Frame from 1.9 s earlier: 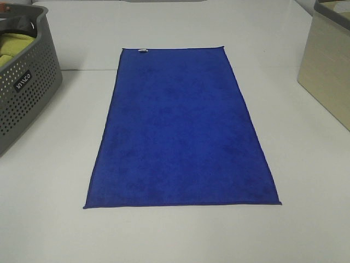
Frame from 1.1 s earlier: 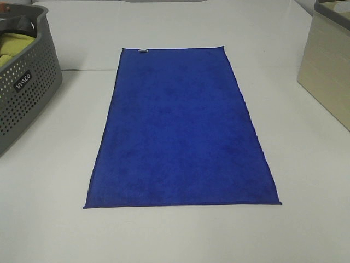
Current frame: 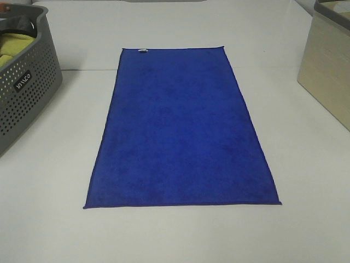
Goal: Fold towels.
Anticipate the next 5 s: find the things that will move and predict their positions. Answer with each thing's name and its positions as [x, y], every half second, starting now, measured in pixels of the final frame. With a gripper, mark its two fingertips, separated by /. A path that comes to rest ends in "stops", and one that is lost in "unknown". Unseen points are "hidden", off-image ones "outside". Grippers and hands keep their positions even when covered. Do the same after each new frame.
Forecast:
left gripper: outside outside outside outside outside outside [40, 141]/[11, 168] [80, 160]/[54, 184] [104, 172]/[78, 192] [124, 170]/[99, 186] [117, 179]/[110, 184]
right gripper: outside outside outside outside outside outside [323, 158]/[341, 173] [280, 162]/[308, 176] [268, 174]/[296, 190] [247, 178]/[271, 192] [246, 188]/[253, 193]

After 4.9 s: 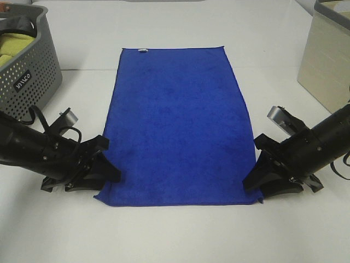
blue towel: [178, 133] [177, 136] [177, 160] [177, 168] [180, 136] [181, 106] [180, 99] [177, 96] [177, 99] stops
left gripper: [120, 176]/[114, 181] [106, 188]/[101, 192] [86, 218]/[82, 224] [77, 220]/[72, 228] [98, 141]/[94, 146] [118, 66]/[114, 70] [125, 55]/[121, 58] [122, 54]/[118, 57] [127, 45]/[122, 57] [132, 49]/[130, 60] [129, 80]/[99, 89]
right gripper: [244, 186]/[252, 191] [252, 193]/[256, 196] [271, 231]/[275, 236] [279, 235]/[283, 241] [264, 144]/[268, 149] [250, 60]/[253, 62] [240, 60]/[243, 62] [233, 61]/[237, 63] [230, 60]/[234, 63] [222, 71]/[247, 73] [240, 92]/[267, 95]

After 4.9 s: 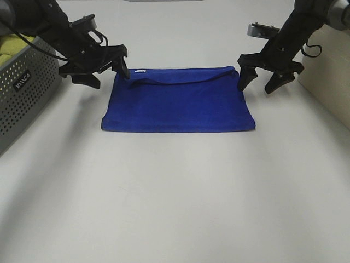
blue towel: [178, 101] [178, 101] [178, 101] [180, 102] [181, 108] [183, 128] [185, 140] [186, 122] [181, 115] stops
left gripper: [129, 77]/[99, 86] [131, 96]/[102, 105] [136, 112]/[105, 118] [131, 120]/[115, 122] [126, 131]/[121, 131] [118, 150]/[114, 149] [115, 152]/[110, 151] [126, 119]/[122, 119] [133, 98]/[122, 99] [142, 93]/[111, 100] [129, 95]/[97, 103]
right gripper: [240, 90]/[267, 92] [239, 102]/[265, 111] [238, 115]/[261, 128] [241, 119]/[253, 126] [246, 128]/[250, 130] [259, 155]/[263, 157] [266, 166]/[270, 169] [254, 112]/[258, 114] [242, 100]/[249, 103] [239, 106]/[259, 113] [242, 99]/[274, 109]

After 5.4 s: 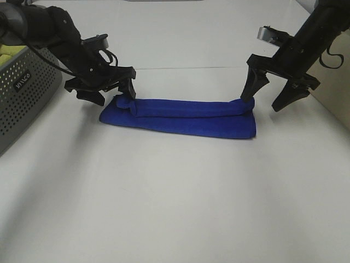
blue towel: [180, 117] [180, 117] [170, 115] [151, 112] [165, 112] [174, 114] [174, 115] [174, 115] [175, 115] [175, 116] [181, 118]
left gripper: [134, 99]/[103, 105] [131, 102]/[110, 106] [115, 96]/[110, 97] [107, 81]/[102, 81] [155, 84]/[150, 84] [199, 81]/[186, 89] [194, 60]/[176, 72] [165, 46]/[147, 58] [155, 45]/[138, 57] [156, 47]/[138, 59] [155, 50]/[137, 62]
right gripper: [242, 100]/[275, 110] [242, 100]/[274, 109] [242, 99]/[274, 108] [243, 100]/[275, 109] [243, 101]/[275, 109] [242, 99]/[274, 108] [227, 69]/[254, 86] [179, 50]/[195, 78] [166, 63]/[178, 92] [175, 89]/[186, 114] [189, 94]/[203, 115]

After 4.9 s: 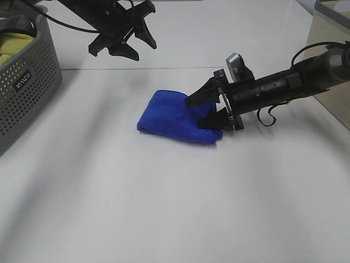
left gripper: [156, 48]/[138, 59] [150, 55]/[131, 64] [115, 18]/[90, 19] [78, 10]/[44, 5] outside outside outside outside outside outside outside
right gripper: [185, 102]/[198, 124] [202, 72]/[219, 91] [248, 63]/[278, 74] [314, 24]/[347, 33] outside outside outside outside outside outside outside

